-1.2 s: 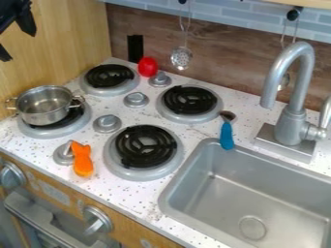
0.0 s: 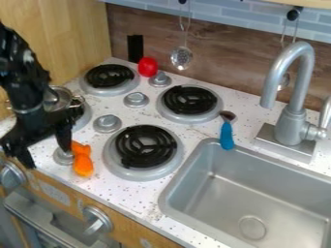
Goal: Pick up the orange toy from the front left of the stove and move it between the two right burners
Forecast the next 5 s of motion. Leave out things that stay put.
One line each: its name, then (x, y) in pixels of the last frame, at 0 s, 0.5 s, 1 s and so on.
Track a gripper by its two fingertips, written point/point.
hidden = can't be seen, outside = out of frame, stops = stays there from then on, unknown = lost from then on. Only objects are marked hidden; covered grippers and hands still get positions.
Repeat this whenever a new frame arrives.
orange toy: (82, 159) (85, 160) (89, 161) (88, 159) (91, 160) (88, 162) (90, 161) (92, 160) (92, 160) (88, 159) (81, 157)
black robot gripper: (32, 167)/(66, 151) (41, 169)/(75, 152) (50, 170)/(84, 153) (48, 156)/(83, 139) (61, 174)/(93, 158) (72, 171)/(86, 164) (76, 170)/(84, 166) (79, 171)/(95, 161) (81, 175)/(107, 157) (79, 173)/(101, 157) (73, 166)/(91, 156)

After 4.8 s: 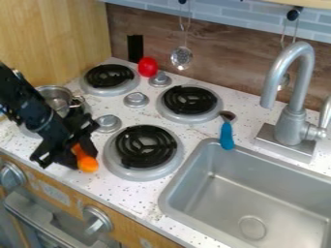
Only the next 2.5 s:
orange toy: (85, 158) (87, 152) (130, 133) (167, 119) (185, 126) (189, 127)
black robot gripper: (77, 168)/(95, 157) (79, 161)/(96, 150) (123, 141)/(138, 131) (161, 126)/(175, 117) (177, 133)/(192, 124) (182, 135)/(198, 125)

